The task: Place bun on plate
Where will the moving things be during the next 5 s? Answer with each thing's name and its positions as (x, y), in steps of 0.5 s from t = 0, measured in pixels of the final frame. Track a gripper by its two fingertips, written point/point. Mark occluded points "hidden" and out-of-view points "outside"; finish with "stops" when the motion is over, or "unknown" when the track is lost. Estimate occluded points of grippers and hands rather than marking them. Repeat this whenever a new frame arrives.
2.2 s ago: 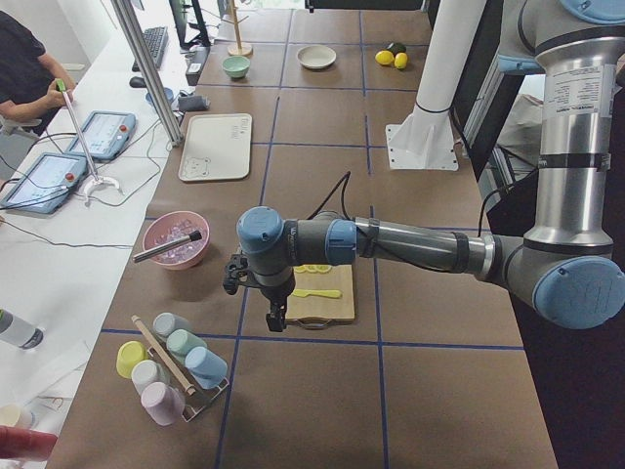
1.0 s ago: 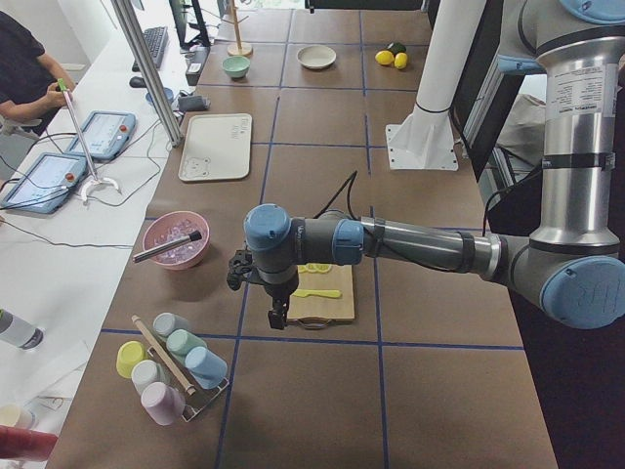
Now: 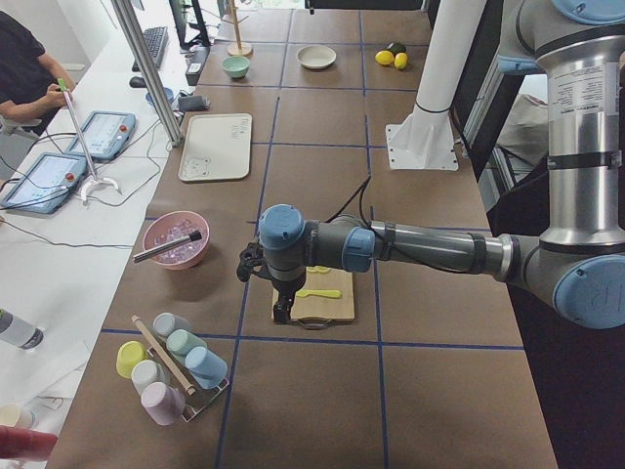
cream round plate: (316, 57) (316, 57) (316, 57) (316, 57) (316, 57) (315, 57) (313, 58) (312, 59) (304, 70) (295, 83) (295, 101)
robot's left gripper: (286, 317)/(297, 286) (288, 278)/(299, 250) (291, 267)/(304, 242) stops
robot's right gripper: (314, 17)/(312, 10) (314, 20)/(311, 13) (314, 22)/(312, 15) (313, 38)/(312, 31) (313, 49)/(313, 42) (314, 52)/(314, 46) (313, 52)/(314, 50) (314, 52)/(314, 52) (305, 55)/(305, 54) (298, 80)/(298, 80) (300, 109)/(300, 109)

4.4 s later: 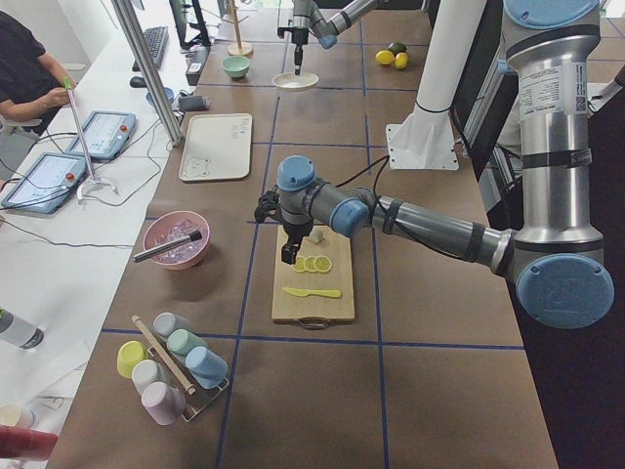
cream round plate: (295, 80) (295, 98) (295, 116) (296, 127) (299, 132) (301, 137) stops
robot's left gripper: (292, 263)/(305, 238) (292, 263)/(305, 238) (292, 263)/(305, 238) (292, 263)/(305, 238) (292, 264)/(305, 239) (292, 264)/(305, 239) (294, 254)/(304, 229) (302, 232)/(312, 211) (307, 229)/(318, 210) (303, 238)/(314, 219) (304, 244)/(315, 226)
robot's right gripper: (298, 75)/(298, 75) (300, 106)/(300, 106) (300, 118)/(300, 118) (300, 120)/(300, 120) (304, 124)/(304, 124) (305, 126)/(307, 124) (299, 106)/(303, 105) (299, 76)/(302, 74) (307, 55)/(307, 49) stops

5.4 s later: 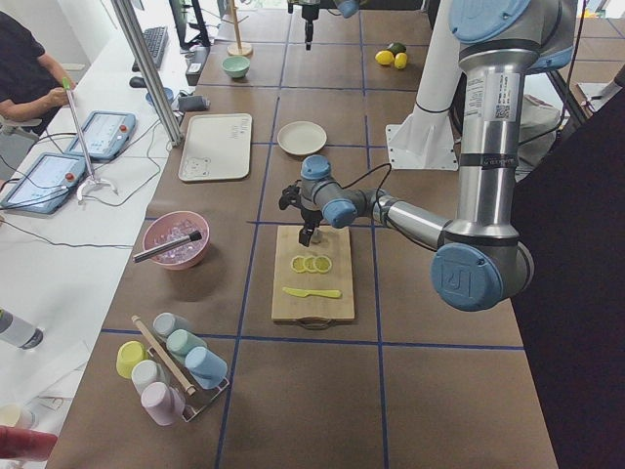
small white bun: (315, 235) (315, 235) (313, 221) (310, 197) (310, 169) (310, 142) (309, 135) stops
robot's left gripper: (306, 246)/(316, 228) (307, 243)/(314, 231) (309, 237)/(313, 230) (305, 200)/(307, 192) (315, 157)/(315, 150) (310, 142)/(310, 136) (306, 139)/(306, 134) stops

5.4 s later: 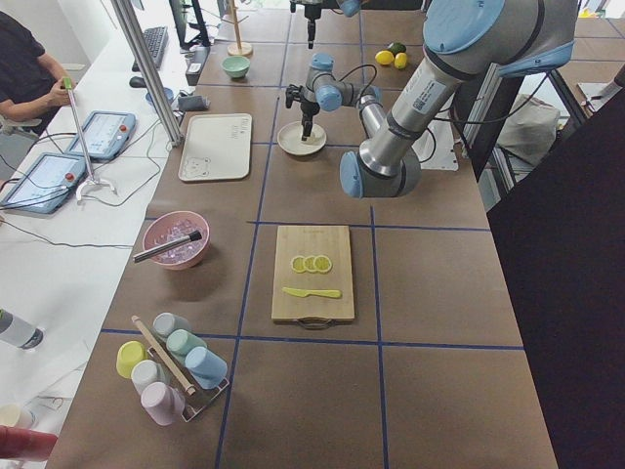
robot's left gripper: (302, 143)/(303, 128) (291, 169)/(298, 153) (279, 234)/(291, 211) (269, 319)/(285, 289) (277, 339)/(290, 306) (287, 343)/(294, 308) (293, 348)/(299, 313) (290, 345)/(297, 311) (287, 341)/(295, 306) stops
robot's right gripper: (312, 51)/(311, 44) (312, 39)/(310, 32) (318, 23)/(314, 14) (320, 18)/(315, 9) (320, 18)/(316, 9) (320, 19)/(317, 11) stops

